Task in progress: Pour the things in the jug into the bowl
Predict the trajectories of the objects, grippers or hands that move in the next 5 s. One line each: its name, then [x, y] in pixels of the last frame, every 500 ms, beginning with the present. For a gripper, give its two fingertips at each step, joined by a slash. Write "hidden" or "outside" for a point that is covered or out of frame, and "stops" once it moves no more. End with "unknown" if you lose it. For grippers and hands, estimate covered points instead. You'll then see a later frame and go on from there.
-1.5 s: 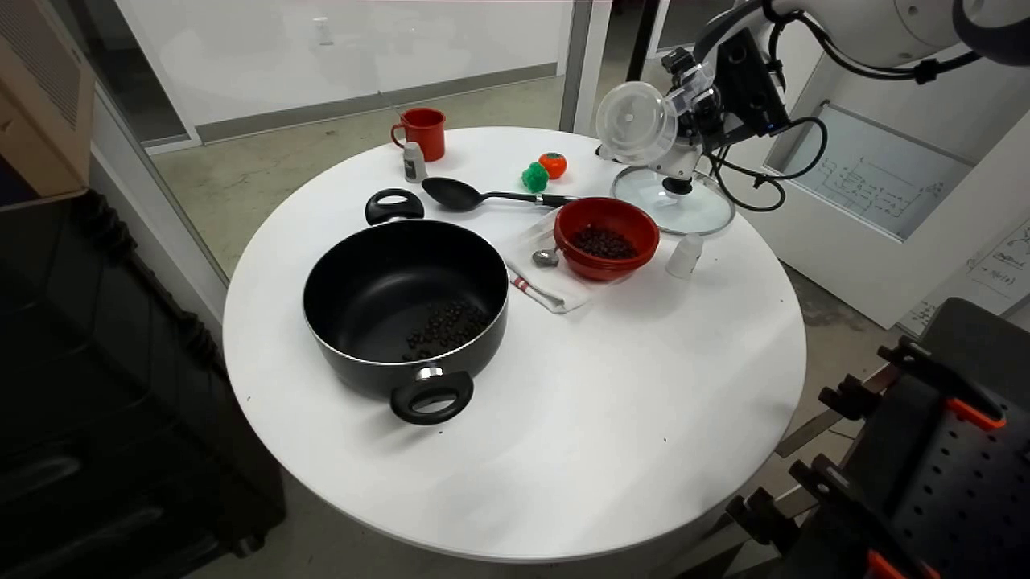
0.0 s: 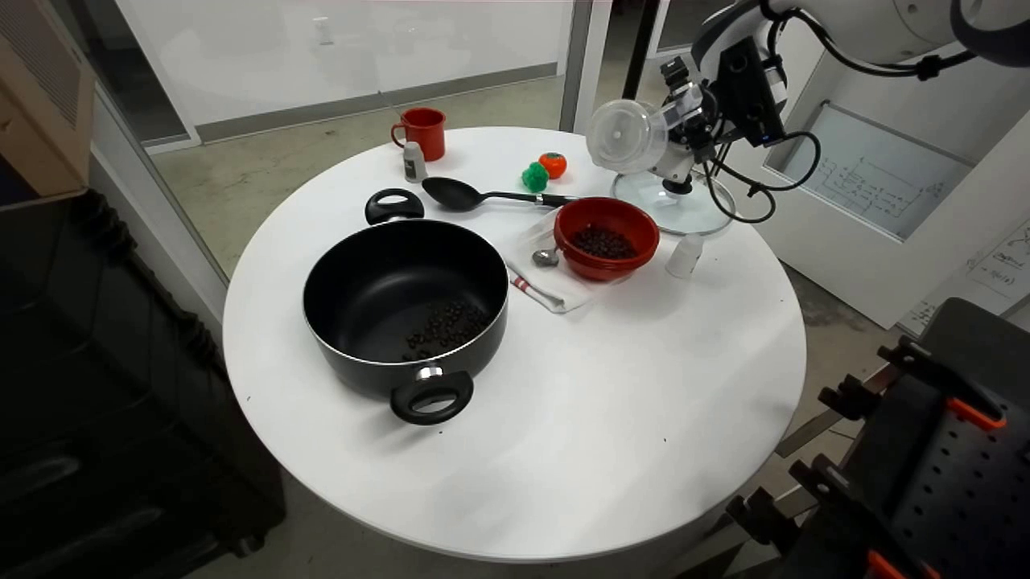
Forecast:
clear plastic measuring jug: [629, 137] [621, 150] [612, 163] [604, 179] [592, 187] [598, 192] [605, 198] [613, 212] [618, 229] [618, 222] [623, 170]
gripper: [694, 121]/[685, 100] [682, 144]/[675, 123] [676, 168]/[673, 147] [665, 203]/[665, 186] [641, 205]/[644, 194] [642, 194]/[645, 190] [672, 208]/[677, 206] [657, 229]/[660, 231] [663, 249]/[666, 255] [658, 244]/[660, 251] [667, 197]/[666, 204]

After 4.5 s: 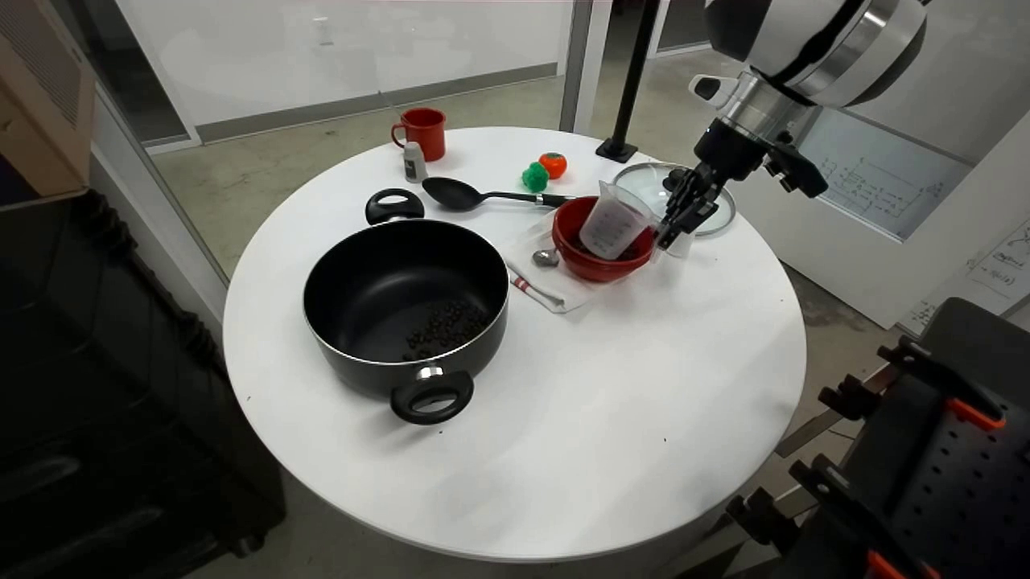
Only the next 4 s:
clear plastic measuring jug: [618, 222] [626, 173] [676, 214] [681, 223] [686, 232] [688, 240] [685, 246] stops
gripper: [658, 242]/[660, 249] [669, 196]/[669, 203] [722, 225]/[720, 234] [761, 237]/[758, 245] [744, 266]/[742, 273] [733, 273]/[728, 289] [734, 267]/[726, 290] [731, 257]/[728, 279] [743, 235]/[745, 256]

